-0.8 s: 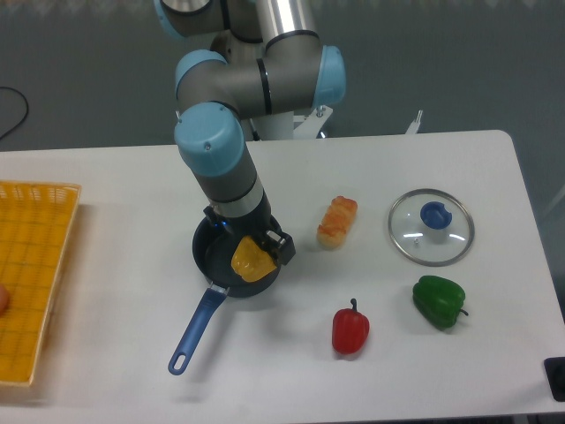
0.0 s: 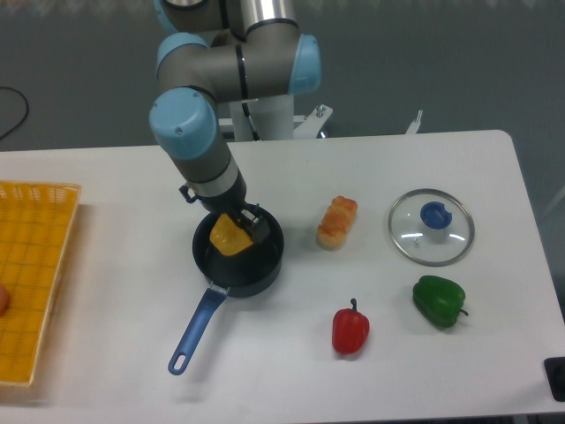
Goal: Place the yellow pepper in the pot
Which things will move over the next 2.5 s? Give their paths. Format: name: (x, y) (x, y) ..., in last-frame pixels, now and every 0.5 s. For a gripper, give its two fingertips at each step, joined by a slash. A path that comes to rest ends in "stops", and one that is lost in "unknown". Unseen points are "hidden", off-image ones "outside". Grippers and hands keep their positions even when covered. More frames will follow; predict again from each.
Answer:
yellow pepper: (230, 233) (228, 233) (237, 242) (234, 245) (231, 247) (228, 250)
gripper: (254, 236)/(238, 224) (248, 233)/(233, 221) (260, 247)/(236, 225) (265, 254)/(233, 227) (313, 250)/(274, 225) (389, 238)/(345, 213)

